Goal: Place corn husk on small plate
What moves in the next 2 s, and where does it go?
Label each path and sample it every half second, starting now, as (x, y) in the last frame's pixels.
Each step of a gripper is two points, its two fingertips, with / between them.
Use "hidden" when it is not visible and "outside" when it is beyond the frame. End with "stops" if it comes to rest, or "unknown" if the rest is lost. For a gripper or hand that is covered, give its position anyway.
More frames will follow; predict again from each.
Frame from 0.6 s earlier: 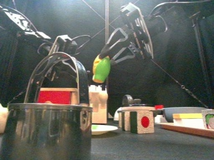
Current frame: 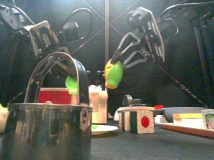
green corn husk: (73, 85) (72, 94) (72, 106) (79, 116) (90, 127)
toy corn cob: (114, 73) (120, 74) stops
left gripper: (73, 80)/(77, 76) (72, 86)/(76, 84) (72, 98)/(77, 96) (77, 103)/(82, 99) (80, 100)/(87, 89)
right gripper: (112, 63)/(120, 69) (118, 63)/(127, 70) stops

